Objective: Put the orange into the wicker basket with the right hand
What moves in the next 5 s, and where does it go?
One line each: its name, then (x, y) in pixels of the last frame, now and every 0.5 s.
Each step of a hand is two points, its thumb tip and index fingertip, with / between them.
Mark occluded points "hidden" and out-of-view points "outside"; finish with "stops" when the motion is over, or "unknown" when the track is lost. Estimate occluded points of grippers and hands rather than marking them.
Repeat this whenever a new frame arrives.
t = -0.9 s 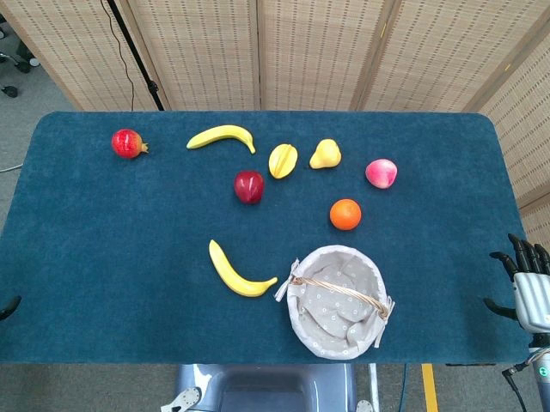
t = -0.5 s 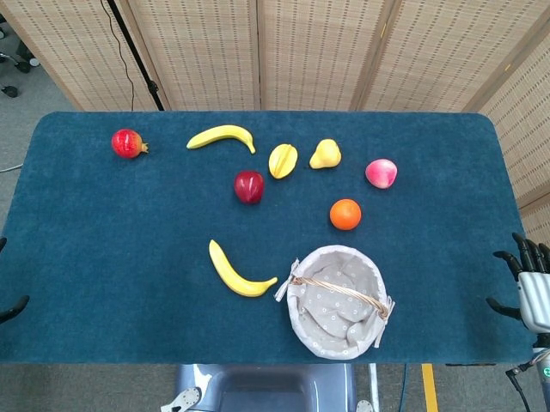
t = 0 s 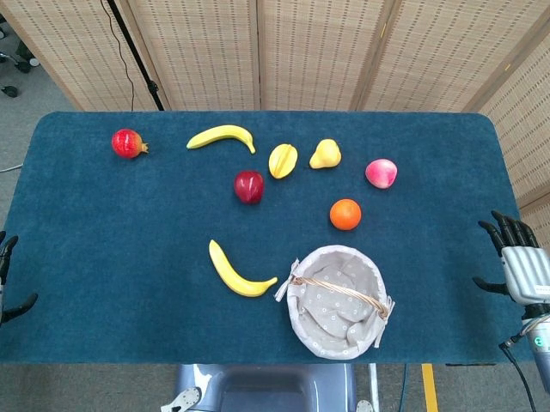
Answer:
orange: (345, 215) (345, 215) (345, 215) (345, 215) (345, 215) (346, 215) (364, 224) (369, 216) (369, 219) (358, 233) (359, 239)
left robot hand: (36, 294)/(16, 237) (40, 288)/(19, 231) (41, 287)/(20, 230) (43, 287)/(21, 230) (40, 287)/(18, 231) (39, 289)/(17, 233) (40, 288)/(19, 233) (44, 288)/(23, 234) (47, 289)/(28, 234) stops
right robot hand: (473, 278)/(479, 222) (457, 270)/(454, 209) (409, 267)/(388, 211) (375, 257)/(347, 206) (357, 248)/(329, 199) (350, 244)/(329, 205) (354, 238)/(351, 224) (356, 227)/(361, 215) (354, 232)/(361, 219) (345, 249)/(352, 234) (348, 259)/(355, 244)

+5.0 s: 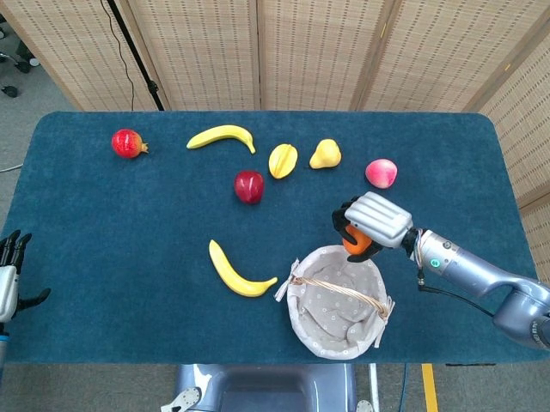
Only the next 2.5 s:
orange: (359, 239) (363, 252) (367, 265) (337, 295) (325, 316) (333, 321)
right robot hand: (348, 259)/(355, 244) (351, 272)/(360, 257) (354, 286)/(363, 270) (356, 288)/(340, 262) (361, 270)/(334, 237) (368, 242)/(345, 207)

